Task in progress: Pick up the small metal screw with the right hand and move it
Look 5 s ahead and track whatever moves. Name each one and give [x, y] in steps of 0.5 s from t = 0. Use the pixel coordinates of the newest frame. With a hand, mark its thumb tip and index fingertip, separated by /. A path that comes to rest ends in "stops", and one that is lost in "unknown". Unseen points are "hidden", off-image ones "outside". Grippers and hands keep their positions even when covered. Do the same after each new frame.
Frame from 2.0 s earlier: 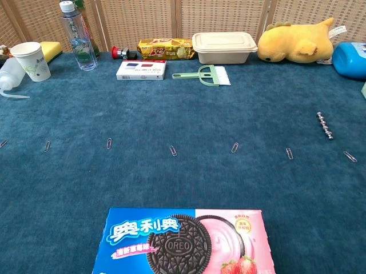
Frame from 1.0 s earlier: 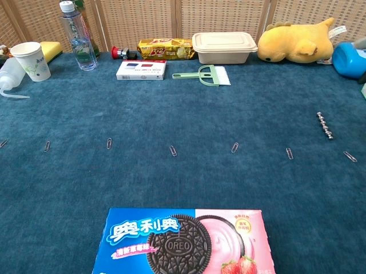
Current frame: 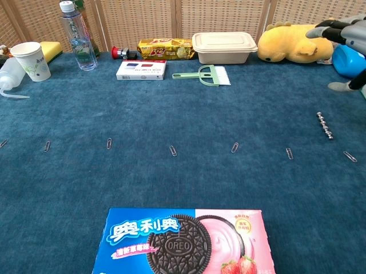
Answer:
beaded metal magnetic rod: [325, 126] [325, 126] [325, 126] [325, 126] [324, 124] [325, 123] [326, 119] [327, 116] stops
right robot hand: [329, 86]/[307, 35] [319, 95]/[295, 48] [316, 116]/[287, 69] [319, 129]/[289, 85] [324, 134]/[293, 90] [331, 132]/[301, 89] [334, 124]/[306, 82] [337, 115]/[310, 73] [332, 113]/[304, 70] [334, 115]/[307, 73] [337, 118]/[310, 77]

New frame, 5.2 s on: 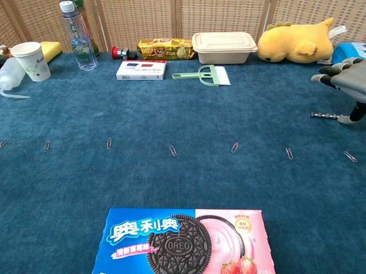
right robot hand: [338, 119]/[312, 79] [328, 112]/[303, 68] [321, 101]/[299, 57] [326, 98]/[314, 67] [329, 106]/[327, 95] [326, 107]/[327, 103] [331, 113]/[332, 108] [333, 116]/[333, 110] [334, 116]/[335, 112] stops

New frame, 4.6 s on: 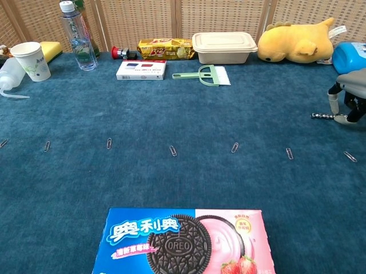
beaded metal magnetic rod: [329, 116] [329, 116] [329, 116] [329, 117] [326, 115] [323, 110] [317, 102] [317, 100] [303, 114] [257, 118] [216, 124]
right robot hand: [335, 118]/[336, 113] [336, 118]/[336, 114] [338, 119]/[337, 114] [339, 120]/[337, 114] [337, 117]/[336, 112] [335, 109]/[334, 104] [330, 99]/[329, 94] [332, 95]/[329, 90] [317, 109]/[314, 104] [269, 112]/[266, 106] [226, 118]/[223, 112]

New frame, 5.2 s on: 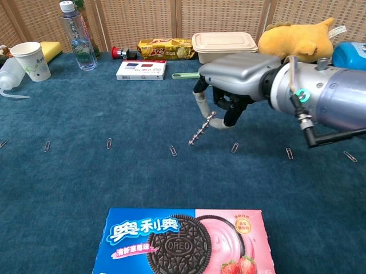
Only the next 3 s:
beaded metal magnetic rod: [202, 128] [189, 135] [188, 130] [243, 94] [278, 88] [283, 97] [294, 104]
metal paper clip: [173, 151] [173, 151] [173, 142] [228, 105] [265, 99] [275, 110] [283, 109]
right robot hand: [210, 122]/[208, 116] [196, 129]/[193, 124] [194, 123]/[192, 118] [250, 88]/[248, 83] [285, 80]/[282, 73] [293, 73]/[281, 53] [313, 56]/[300, 14]

